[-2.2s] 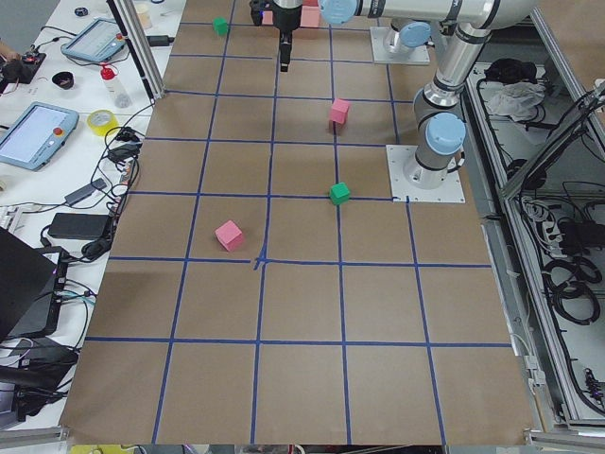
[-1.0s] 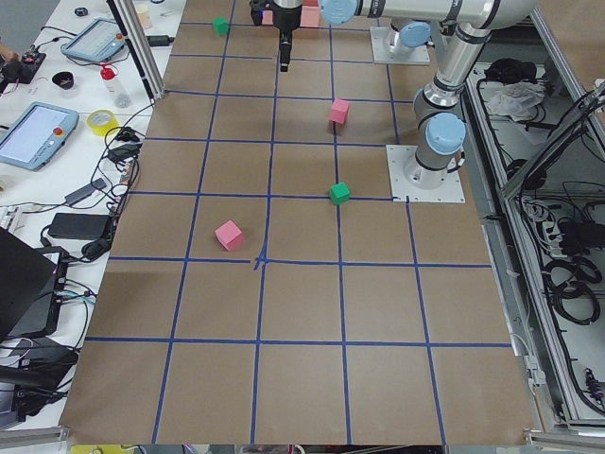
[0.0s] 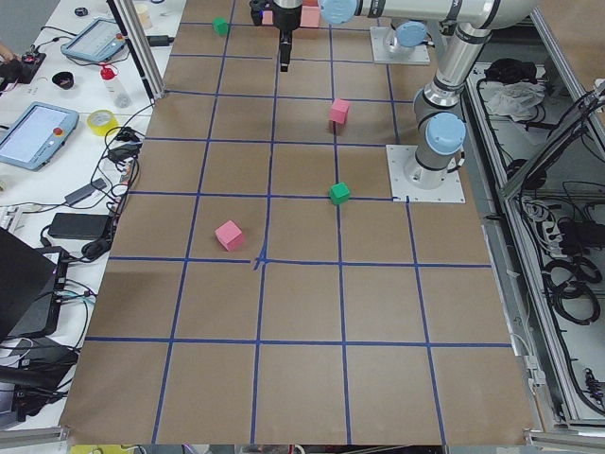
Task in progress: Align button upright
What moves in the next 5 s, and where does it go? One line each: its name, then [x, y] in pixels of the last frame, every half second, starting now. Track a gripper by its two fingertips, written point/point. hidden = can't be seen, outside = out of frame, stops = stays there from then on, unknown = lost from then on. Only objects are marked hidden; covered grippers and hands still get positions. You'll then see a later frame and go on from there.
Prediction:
robot's right gripper: outside outside outside outside [285, 6]/outside [288, 10]/outside [287, 13]/[288, 2] [289, 13]/[289, 8] [287, 2]/outside outside outside

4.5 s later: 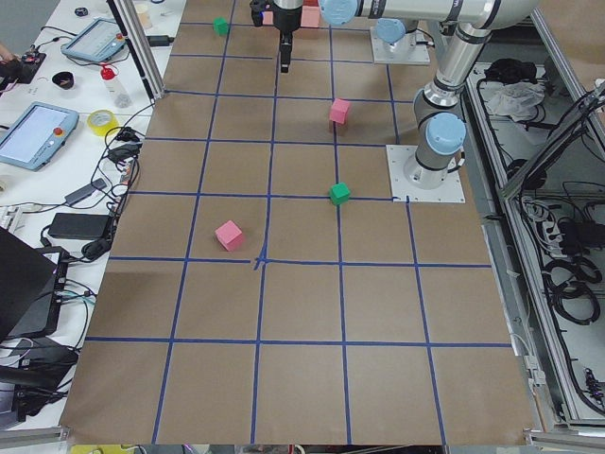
yellow-capped black push button: hidden hidden hidden [252, 67] [252, 80] [252, 93] stops
robot's right gripper: outside outside [262, 33]/[261, 28] [257, 76]/[257, 71] [257, 94]/[257, 89] [257, 100]/[257, 94] [254, 95]/[253, 84] [261, 56]/[258, 43] [276, 2]/outside outside outside

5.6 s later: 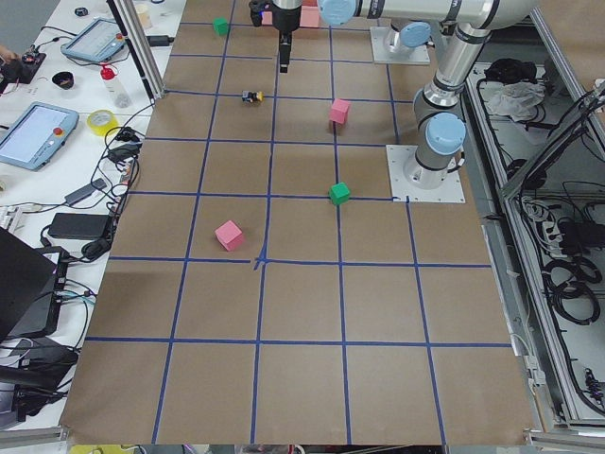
robot's left gripper: [284, 74]/[284, 55] [285, 76]/[285, 57] [283, 89]/[284, 69] [273, 104]/[276, 86] [269, 109]/[272, 94] [263, 106]/[267, 91] [261, 105]/[265, 90] [258, 106]/[263, 90] [257, 105]/[261, 91] [254, 97]/[256, 90] [254, 90]/[256, 83]

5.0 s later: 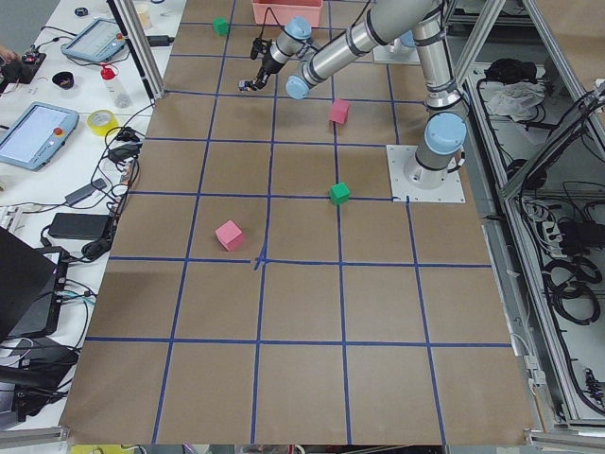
yellow-capped black push button: [249, 85] [261, 82] [268, 79] hidden hidden hidden hidden [274, 88] stops
robot's left gripper: [253, 91]/[255, 84] [264, 82]/[266, 75] [279, 80]/[276, 73] [283, 81]/[276, 75] [279, 84]/[273, 78] [280, 86]/[273, 80] [282, 87]/[268, 74] [275, 83]/[261, 66] [270, 74]/[264, 52] [269, 68]/[271, 49] [273, 65]/[276, 47]

